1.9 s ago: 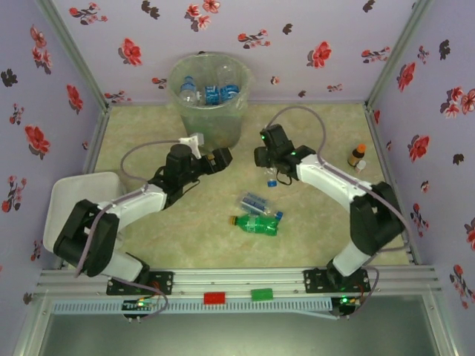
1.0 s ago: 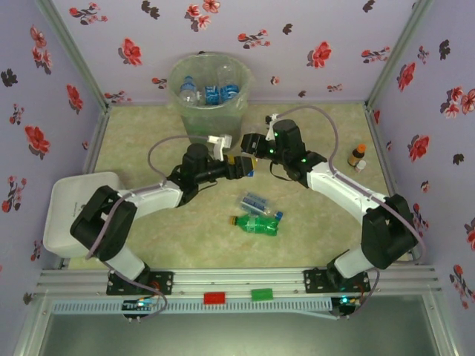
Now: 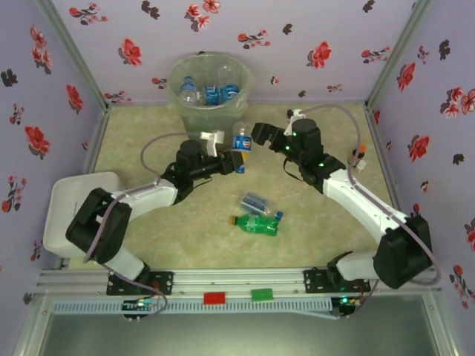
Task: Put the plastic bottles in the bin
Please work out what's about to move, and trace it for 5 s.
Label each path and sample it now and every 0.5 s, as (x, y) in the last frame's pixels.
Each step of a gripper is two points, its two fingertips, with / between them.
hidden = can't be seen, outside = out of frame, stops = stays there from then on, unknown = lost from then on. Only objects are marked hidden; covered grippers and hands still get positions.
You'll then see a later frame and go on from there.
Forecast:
clear Pepsi bottle with blue label: (241, 145) (218, 103) (200, 71) (203, 84) stops
clear water bottle with blue cap: (259, 205) (259, 205) (259, 205) (259, 205) (259, 205) (259, 205) (259, 207) (260, 184) (262, 160) (254, 149) (247, 146)
robot's left gripper: (241, 155)/(246, 155) (213, 86)/(220, 87) (195, 84)/(203, 84) (186, 88)/(210, 87) (166, 95)/(190, 93) (177, 152)/(195, 143) (186, 157)/(203, 148) (190, 156)/(207, 147) (207, 156)/(225, 152) (235, 158)/(252, 159) (243, 151)/(258, 153)
robot's right gripper: (256, 128)/(278, 134) (272, 148)/(296, 154) (273, 150)/(297, 155) (267, 158)/(291, 160) (244, 182)/(268, 175) (239, 200)/(259, 185) (244, 207)/(260, 192) (246, 201)/(256, 192) (254, 151)/(267, 149) (248, 129)/(258, 131) (243, 131)/(252, 134)

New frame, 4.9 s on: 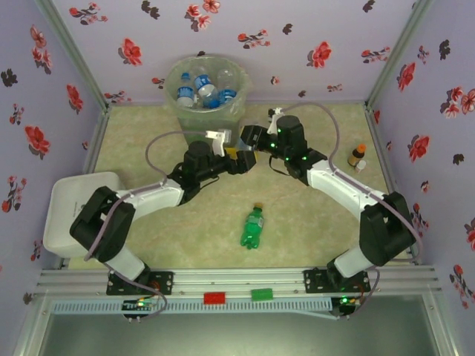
clear water bottle with blue cap: (247, 145) (247, 146) (241, 142) (203, 76) (195, 79) (191, 83) (191, 87) stops
green soda bottle: (252, 228) (252, 228) (252, 228) (252, 228) (252, 228) (252, 228) (252, 228) (252, 227) (253, 227) (249, 212) (224, 129)
robot's left gripper: (242, 151)/(257, 154) (248, 151)/(256, 153) (240, 148)/(248, 149) (201, 87)/(213, 88) (181, 79)/(194, 78) (176, 86)/(201, 85) (151, 97)/(179, 95) (169, 158)/(187, 149) (177, 161)/(195, 153) (177, 160)/(195, 152) (166, 160)/(184, 151)
robot's right gripper: (243, 131)/(252, 134) (242, 131)/(253, 135) (259, 118)/(280, 125) (273, 150)/(296, 158) (274, 150)/(298, 158) (275, 152)/(300, 159) (262, 176)/(287, 181) (246, 212)/(272, 215) (244, 228)/(262, 230) (242, 214)/(255, 215) (218, 123)/(231, 121)

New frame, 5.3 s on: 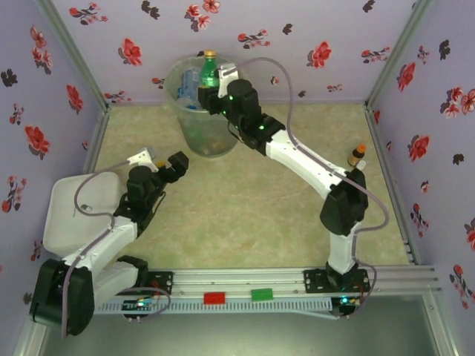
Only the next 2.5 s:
green soda bottle: (209, 79) (216, 72) (215, 87) stops
robot's left gripper: (164, 162)/(182, 152) (161, 162)/(180, 153) (157, 163)/(176, 153) (142, 162)/(166, 152) (127, 165)/(153, 156) (124, 164)/(151, 158)
robot's right gripper: (203, 87)/(216, 85) (208, 80)/(221, 77) (200, 82)/(226, 78) (231, 89)/(261, 82) (296, 165)/(322, 161) (316, 161)/(342, 164)

